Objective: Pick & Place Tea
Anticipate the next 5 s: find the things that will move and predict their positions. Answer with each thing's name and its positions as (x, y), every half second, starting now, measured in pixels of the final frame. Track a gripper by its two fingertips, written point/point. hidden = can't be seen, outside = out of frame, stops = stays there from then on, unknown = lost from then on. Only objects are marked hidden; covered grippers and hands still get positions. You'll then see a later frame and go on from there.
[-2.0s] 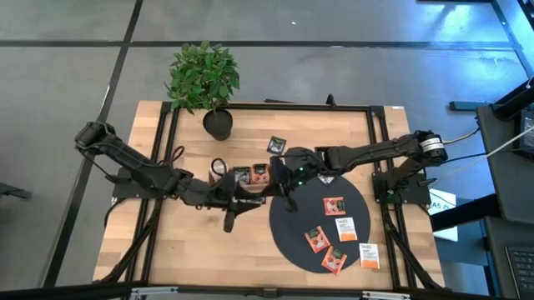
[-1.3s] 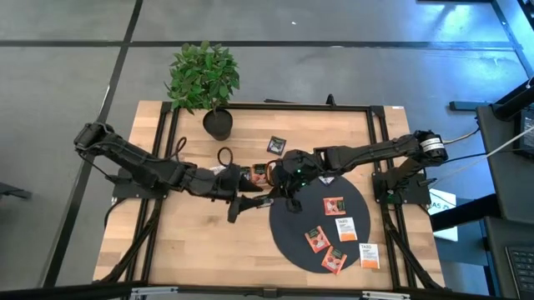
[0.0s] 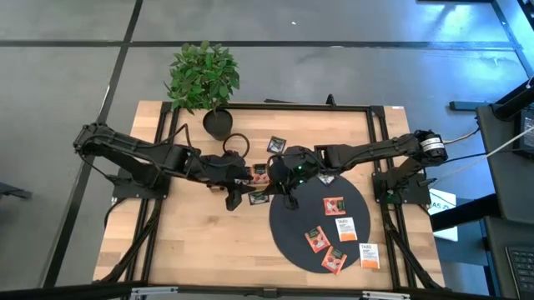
black tea packet: (259, 197) (256, 194) (255, 193) (257, 194) (258, 195) (260, 197) (257, 185) (254, 178) (253, 175) (246, 175) (241, 176)
robot's left gripper: (254, 179)/(256, 189) (254, 180)/(256, 190) (254, 180)/(256, 190) (254, 180)/(256, 190) (253, 180)/(256, 190) (255, 174)/(255, 186) (255, 180)/(255, 192) (254, 173)/(255, 184) (254, 177)/(254, 179) (242, 172)/(242, 172) (237, 174)/(237, 174)
robot's right gripper: (263, 194)/(263, 194) (259, 190)/(259, 190) (259, 190)/(259, 189) (262, 191)/(262, 190) (263, 191)/(263, 191) (265, 194)/(265, 193) (261, 179)/(261, 179) (262, 180)/(262, 179) (262, 180)/(262, 179) (268, 178)/(269, 171) (263, 173)/(264, 165)

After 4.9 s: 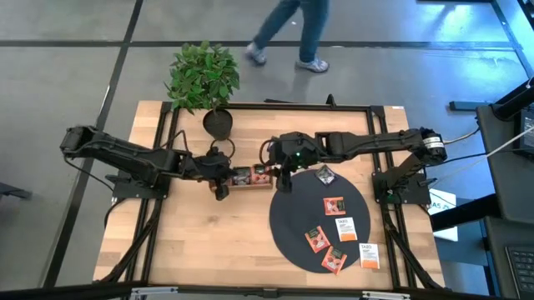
robot's left gripper: (238, 174)/(238, 174) (238, 178)/(238, 178) (238, 180)/(238, 180) (237, 176)/(238, 180) (238, 169)/(240, 177) (221, 155)/(222, 161) (213, 151)/(213, 156) (213, 151)/(213, 156) (213, 149)/(213, 157) (213, 148)/(213, 154) (251, 160)/(251, 165)
robot's right gripper: (264, 173)/(265, 166) (261, 169)/(262, 162) (262, 170)/(263, 162) (262, 170)/(263, 162) (263, 170)/(264, 162) (291, 177)/(292, 170) (310, 171)/(313, 167) (318, 178)/(321, 173) (325, 181)/(329, 178) (324, 186)/(333, 182) (336, 197)/(345, 192)

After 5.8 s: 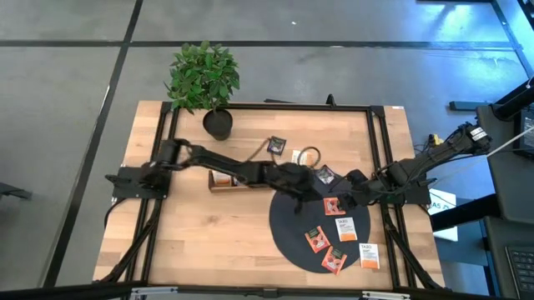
orange tea packet: (334, 206) (334, 206) (334, 206) (334, 206) (334, 207) (333, 207) (332, 207) (331, 207) (328, 203) (309, 187) (275, 173)
robot's left gripper: (323, 199)/(323, 199) (330, 203)/(330, 203) (327, 203)/(327, 203) (324, 205)/(324, 205) (330, 205)/(330, 205) (325, 206)/(325, 206) (324, 205)/(324, 205) (324, 206)/(324, 206) (328, 194)/(328, 194) (312, 155)/(312, 155) (278, 152)/(278, 152)
robot's right gripper: (340, 206)/(349, 203) (340, 206)/(349, 203) (338, 204)/(347, 203) (334, 207)/(344, 206) (334, 207)/(344, 207) (334, 207)/(344, 207) (336, 206)/(347, 207) (330, 203)/(337, 204) (333, 204)/(334, 204) (314, 181)/(314, 181) (274, 173)/(274, 173)

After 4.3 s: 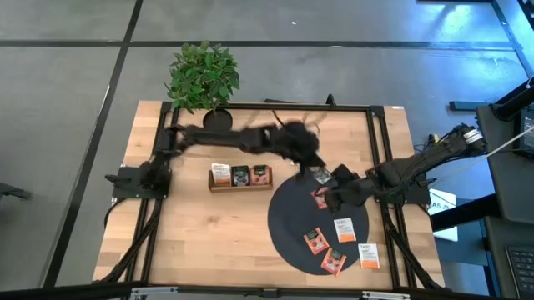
orange tea packet: (322, 197) (290, 172) (260, 175) stops
robot's left gripper: (325, 167)/(325, 167) (294, 152)/(294, 153) (256, 151)/(256, 151) (242, 149)/(242, 149) (242, 149)/(242, 149) (239, 149)/(239, 149) (265, 168)/(265, 168) (300, 217)/(300, 217) (311, 234)/(311, 234) (311, 230)/(313, 238) (313, 223)/(317, 230)
robot's right gripper: (325, 196)/(325, 196) (292, 171)/(292, 171) (264, 174)/(264, 173) (264, 177)/(264, 176) (263, 179)/(262, 174) (266, 173)/(266, 166) (296, 199)/(298, 192) (318, 231)/(320, 224) (326, 251)/(328, 243) (322, 255)/(325, 247) (319, 253)/(322, 246)

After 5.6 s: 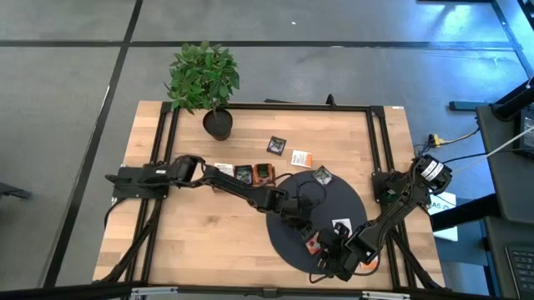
orange tea packet: (315, 242) (316, 235) (316, 229) (311, 219) (287, 196) (267, 178) (265, 178) hidden hidden (259, 171) (259, 171)
robot's left gripper: (307, 226)/(312, 232) (307, 236)/(311, 240) (313, 233)/(313, 233) (308, 209)/(308, 209) (270, 167)/(270, 167) (269, 174)/(269, 174) (264, 175)/(265, 176) (261, 173)/(262, 176) (264, 169)/(267, 174) (282, 204)/(283, 210) (305, 236)/(305, 243)
robot's right gripper: (318, 253)/(321, 246) (318, 253)/(321, 246) (316, 249)/(319, 242) (319, 242)/(323, 234) (322, 238)/(325, 230) (322, 237)/(325, 229) (320, 233)/(324, 225) (320, 233)/(324, 226) (322, 238)/(326, 232) (324, 249)/(328, 243) (324, 254)/(328, 248)

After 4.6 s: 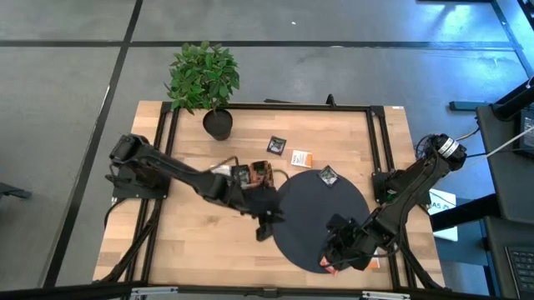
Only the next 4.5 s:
orange tea packet: (332, 262) (332, 262) (333, 261) (332, 260) (331, 261) (326, 264) (323, 262) stops
black tea packet: (329, 176) (329, 176) (329, 176) (329, 175) (331, 176) (341, 180) stops
white Tazo tea packet: hidden (347, 230) (347, 230) (347, 230) (347, 231) (348, 238) (345, 238) (343, 236) (340, 236) (337, 236)
robot's left gripper: (284, 212)/(285, 219) (308, 242)/(308, 247) (322, 256)/(322, 262) (326, 263)/(326, 269) (325, 261)/(325, 267) (325, 256)/(326, 262) (321, 258)/(321, 264) stops
robot's right gripper: (323, 250)/(327, 244) (325, 256)/(330, 249) (331, 256)/(338, 248) (339, 260)/(347, 255) (342, 258)/(349, 254) (336, 266)/(343, 262) (332, 260)/(337, 258) (327, 259)/(332, 257) (325, 259)/(330, 258) (328, 260)/(328, 260)

